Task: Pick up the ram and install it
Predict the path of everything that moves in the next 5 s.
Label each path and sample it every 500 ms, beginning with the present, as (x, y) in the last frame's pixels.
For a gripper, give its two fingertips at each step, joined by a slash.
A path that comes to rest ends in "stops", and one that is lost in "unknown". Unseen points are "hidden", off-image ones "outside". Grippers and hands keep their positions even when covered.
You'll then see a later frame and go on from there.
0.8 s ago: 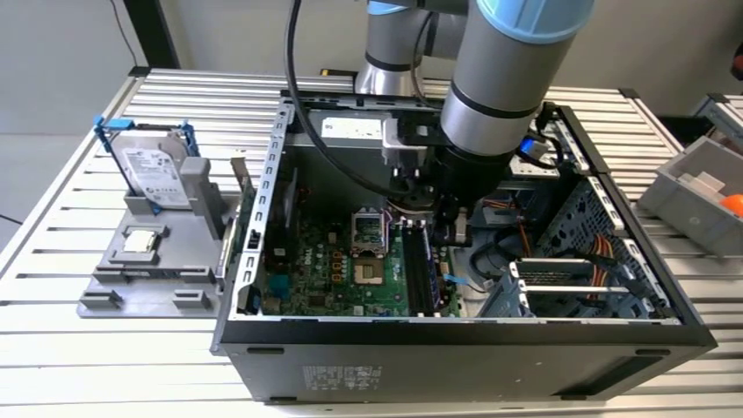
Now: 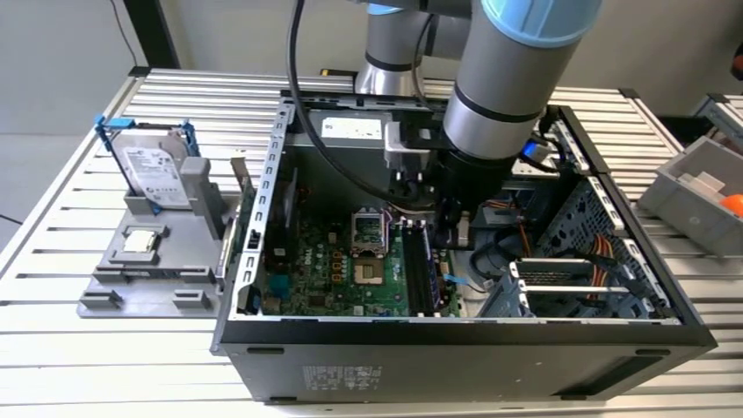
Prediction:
gripper: (438, 245)/(438, 245) (438, 248)/(438, 248) (437, 251)/(437, 251) (436, 255)/(436, 255) (436, 255)/(436, 255) (436, 255)/(436, 255) (436, 255)/(436, 255) (433, 257)/(433, 257) stops

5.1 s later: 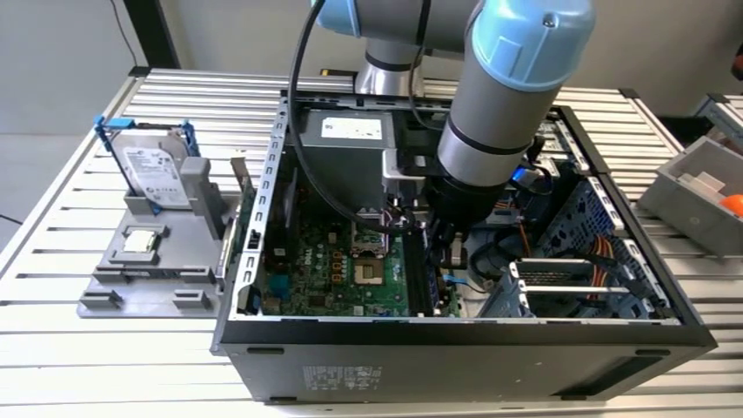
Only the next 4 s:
gripper: (432, 261)/(432, 261) (432, 261)/(432, 261) (434, 256)/(434, 256) (436, 250)/(436, 250) (436, 250)/(436, 250) (437, 246)/(437, 246) (440, 238)/(440, 238) (443, 231)/(443, 231) (443, 229)/(443, 229)

